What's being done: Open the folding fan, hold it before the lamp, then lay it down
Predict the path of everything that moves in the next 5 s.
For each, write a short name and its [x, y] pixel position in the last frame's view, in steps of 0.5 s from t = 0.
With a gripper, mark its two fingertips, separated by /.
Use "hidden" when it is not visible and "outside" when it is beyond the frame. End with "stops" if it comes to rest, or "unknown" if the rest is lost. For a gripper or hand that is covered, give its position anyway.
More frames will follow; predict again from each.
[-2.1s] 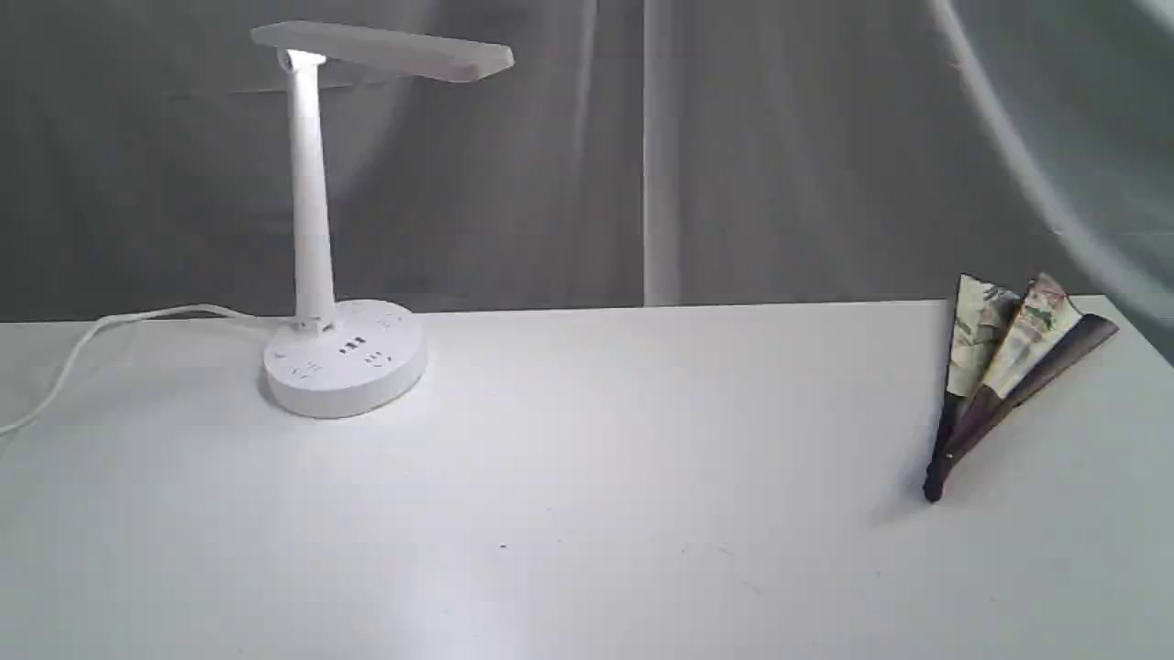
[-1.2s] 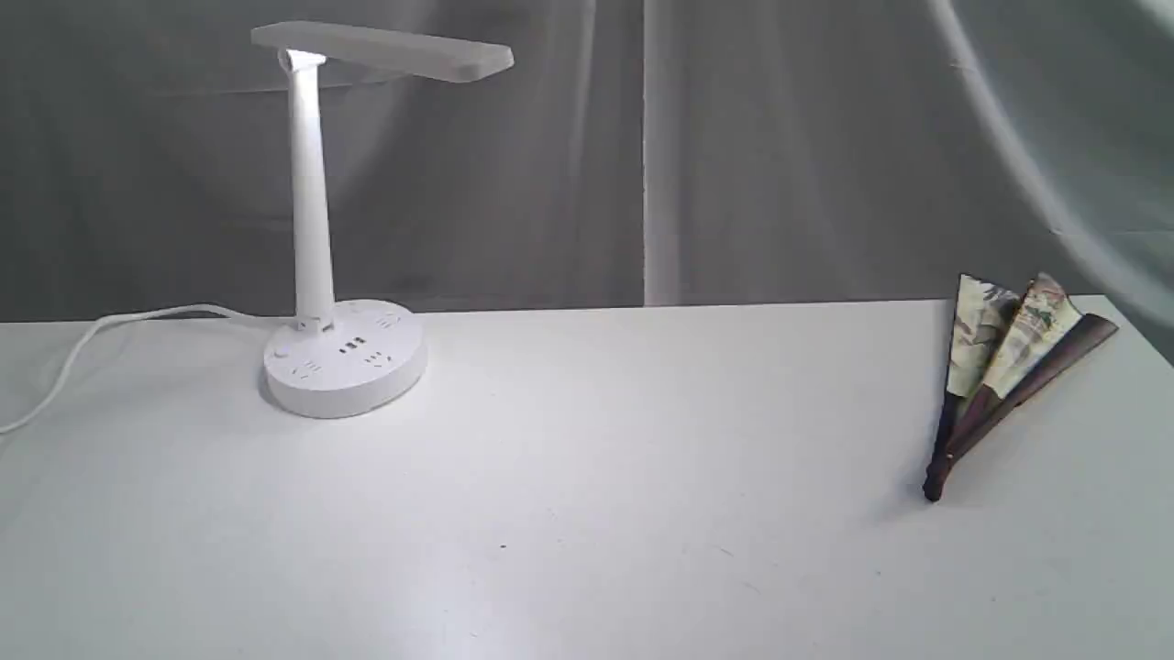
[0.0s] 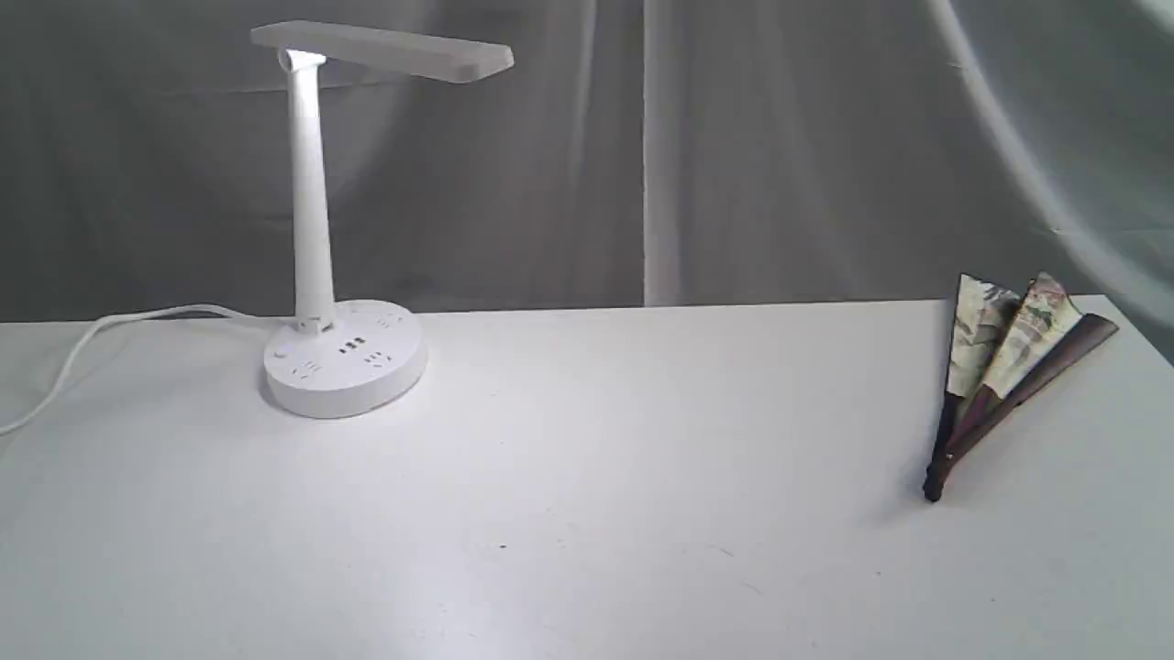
painted folding fan: [1003, 363] [1003, 363] [1002, 363] [992, 362] [970, 356] [949, 350] [905, 354] [858, 362] [832, 356] [803, 348] [767, 353]
robot's left gripper: outside outside outside outside outside outside outside outside outside [158, 473]/[158, 473] [506, 430]/[506, 430]
robot's right gripper: outside [1075, 416]/[1075, 416] [911, 383]/[944, 391] [947, 402]/[1032, 416] [935, 417]/[1013, 440] [953, 418]/[976, 425] [964, 424]/[989, 425] [901, 398]/[922, 397] [897, 394]/[917, 394] [878, 387]/[897, 388] [831, 404]/[848, 406]

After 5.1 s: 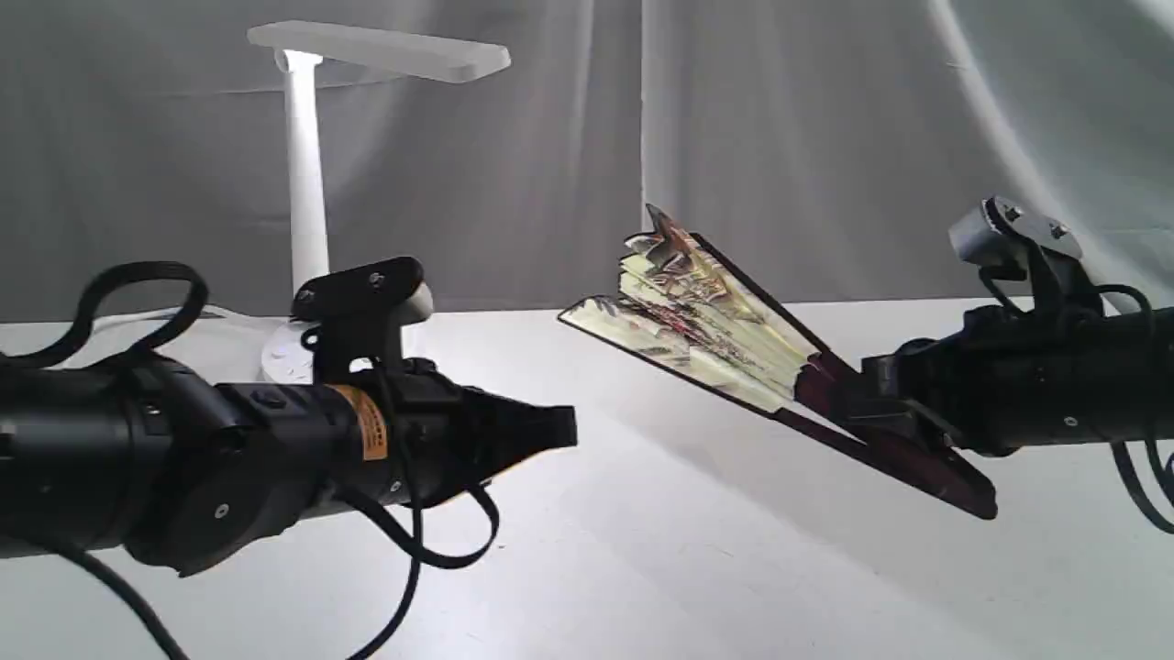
painted folding fan: [759, 354] [758, 348] [757, 343] [756, 340] [757, 338] [758, 333] [759, 331] stops
robot's left gripper: [517, 442]/[518, 442] [376, 524]/[377, 525] [530, 455]/[531, 455] [594, 417]/[604, 408] [486, 545]/[486, 545] [319, 513]/[319, 513] [401, 556]/[401, 556] [395, 558]/[395, 558] [524, 429]/[524, 429] [238, 440]/[238, 440] [339, 412]/[339, 412]
robot's right gripper: [829, 403]/[846, 405] [829, 403]/[846, 405] [828, 399]/[845, 401] [827, 392]/[843, 395] stops

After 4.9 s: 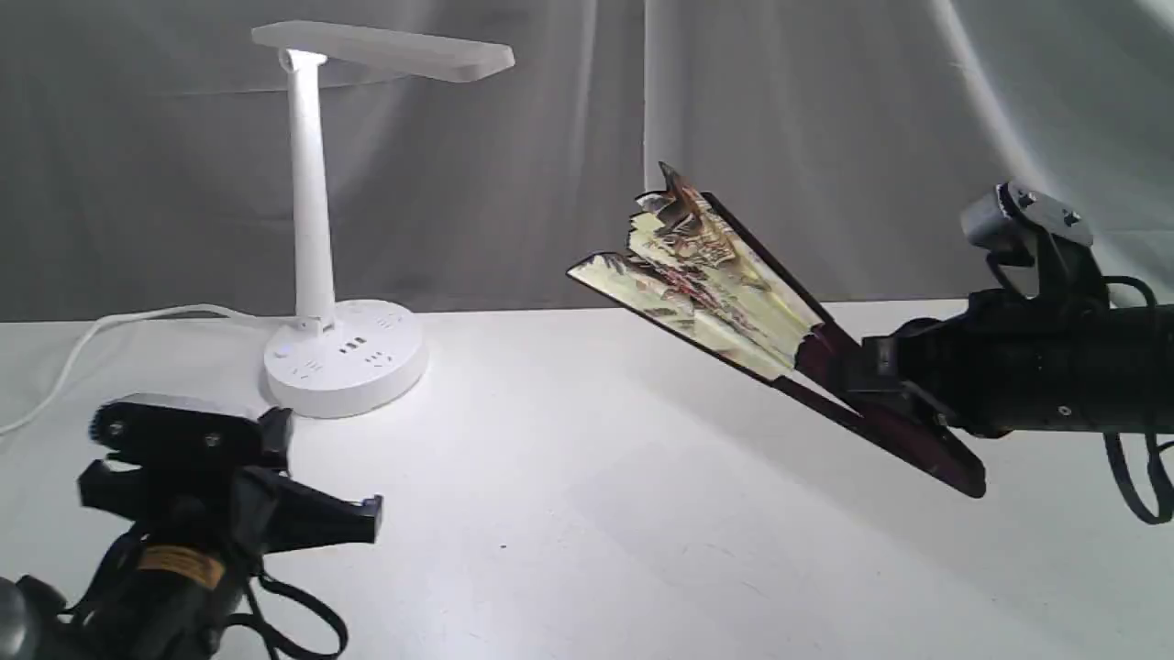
painted folding fan: [756, 323] [750, 324] [732, 314] [728, 311] [723, 311] [721, 313] [721, 316] [720, 320] [718, 323] [716, 326] [707, 343]
robot's left gripper: [299, 420]/[299, 420] [505, 345]/[505, 345] [553, 335]/[553, 335] [557, 350]/[572, 285] [535, 332]/[549, 262] [618, 333]/[632, 266] [609, 330]/[620, 265] [613, 327]/[621, 282] [631, 321]/[635, 297] [634, 302]/[635, 296] [637, 296]/[637, 294]
robot's right gripper: [828, 377]/[845, 379] [822, 382]/[838, 383] [811, 372]/[827, 372] [810, 372]/[825, 371] [804, 374]/[819, 374] [804, 375]/[819, 375] [804, 375]/[819, 375] [804, 376]/[819, 376] [802, 376]/[816, 375] [803, 377]/[815, 377] [788, 373]/[808, 373]

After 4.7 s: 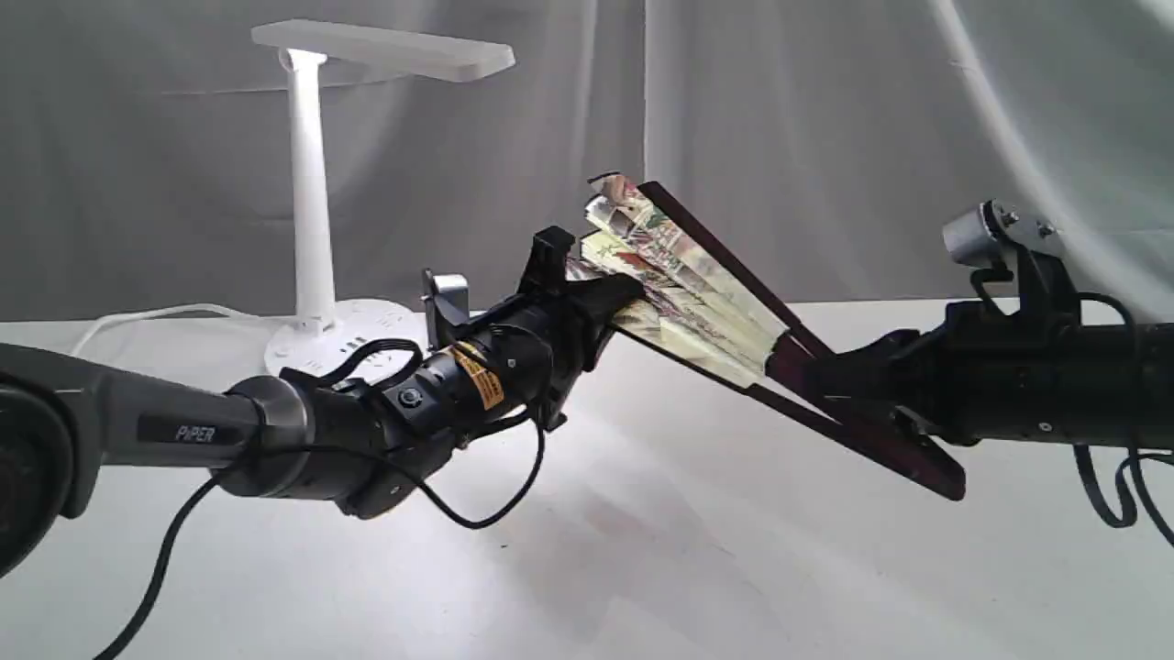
painted folding fan: [715, 326] [702, 354] [689, 381] [673, 398] [664, 414] [662, 423] [662, 427] [662, 434] [662, 440] [664, 444] [662, 451]
robot's left gripper: [635, 296]/[635, 293] [630, 303]/[630, 302] [615, 299]/[615, 298] [611, 309]/[611, 308] [614, 329]/[614, 328] [618, 335]/[618, 334] [619, 337]/[619, 336] [620, 342]/[620, 341] [622, 348]/[622, 348] [629, 353]/[629, 353] [637, 380]/[637, 379]
robot's right gripper: [802, 378]/[814, 378] [763, 374]/[813, 376] [772, 342]/[834, 377] [810, 356]/[845, 364] [1017, 288]/[1017, 288] [1022, 377]/[1022, 377] [1026, 289]/[1026, 289] [1133, 384]/[1133, 384] [960, 275]/[960, 275] [938, 389]/[938, 389] [847, 325]/[847, 325]

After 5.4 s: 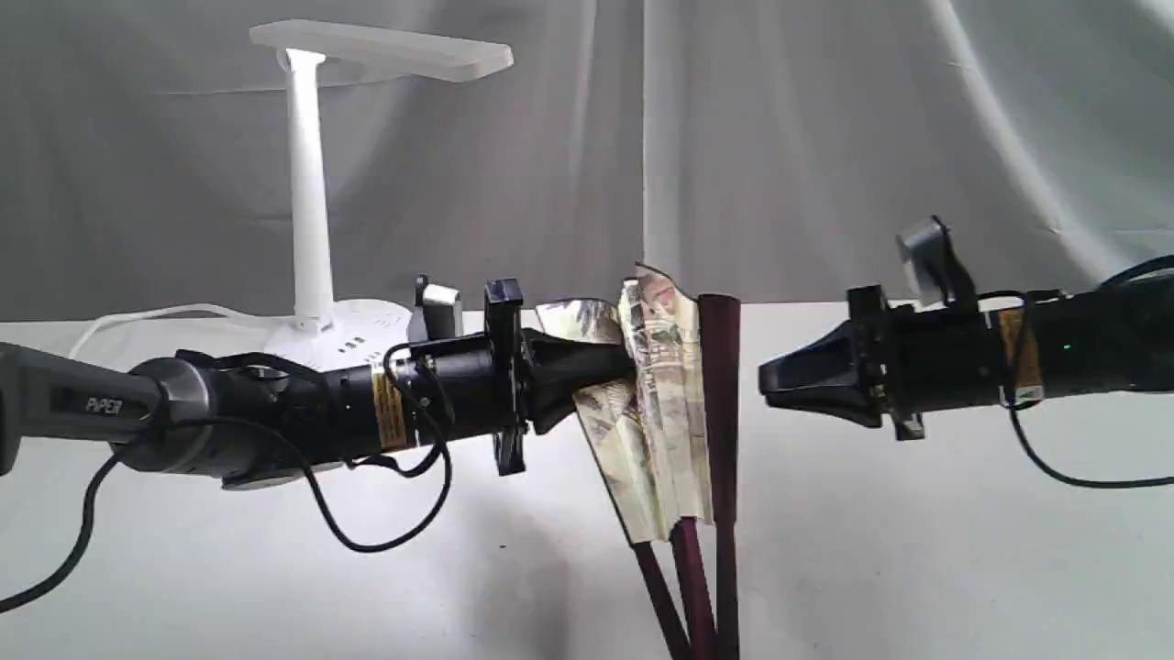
painted folding fan: [660, 457] [657, 409] [643, 435] [628, 465] [630, 467] [627, 465] [627, 461] [628, 451] [650, 433] [673, 419] [675, 430]
robot's left gripper: [634, 366]/[634, 365] [620, 329]/[620, 328] [607, 343]/[607, 342] [610, 381]/[610, 381] [610, 383]/[610, 382] [608, 385]/[608, 384] [608, 385]/[608, 384] [603, 387]/[605, 374] [599, 391]/[604, 337] [548, 404]/[558, 369] [535, 470]/[547, 459]
robot's right gripper: [752, 381]/[759, 392] [704, 321]/[727, 374] [705, 359]/[733, 405] [705, 371]/[733, 412] [651, 349]/[673, 395] [635, 347]/[651, 382] [649, 347]/[650, 352] [648, 341]/[649, 344] [659, 325]/[660, 329] [697, 312]/[698, 315] [697, 315]/[698, 319]

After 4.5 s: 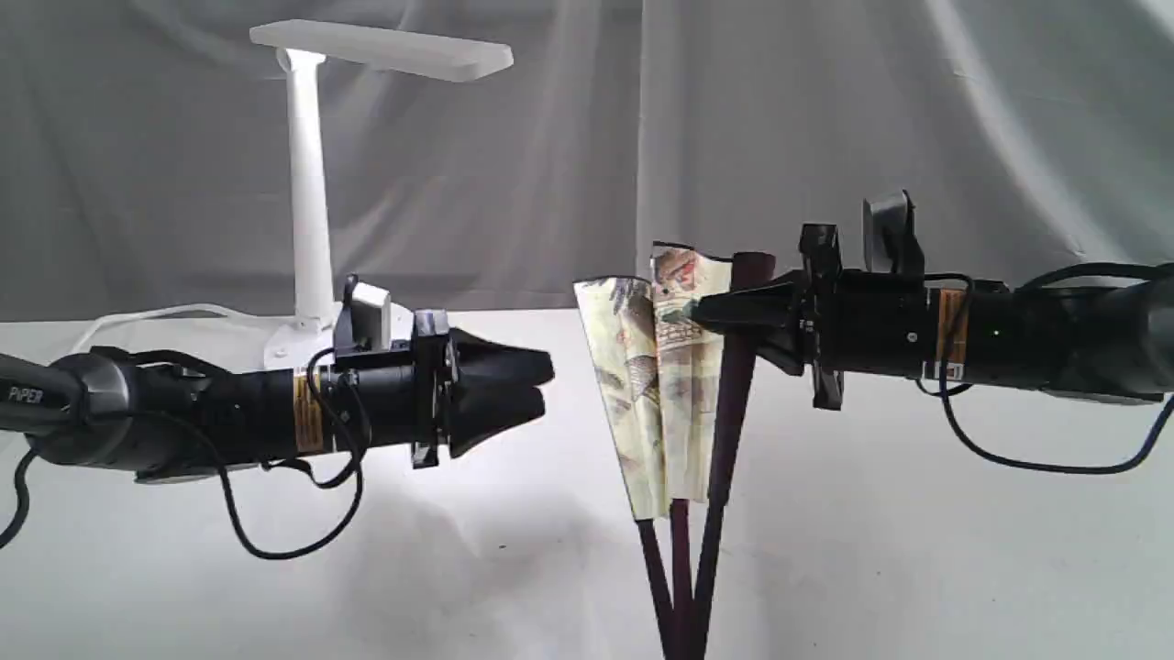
painted folding fan: [673, 418] [674, 429] [676, 441] [677, 443] [677, 440] [674, 429] [672, 420] [673, 417] [673, 411] [675, 411] [655, 422]
robot's left gripper: [547, 397]/[556, 356] [536, 480]/[548, 468] [482, 327]/[482, 327] [213, 344]/[213, 344] [392, 457]/[392, 457] [543, 429]/[543, 429] [545, 413]/[545, 413] [550, 412]/[552, 400] [549, 378]/[551, 345] [608, 369]/[613, 337] [590, 384]/[607, 324]
robot's right gripper: [697, 312]/[698, 315] [697, 314]/[698, 317] [696, 328]/[697, 332] [695, 339]/[696, 343] [696, 330]/[697, 333] [696, 317]/[698, 321] [697, 313]/[698, 317] stops

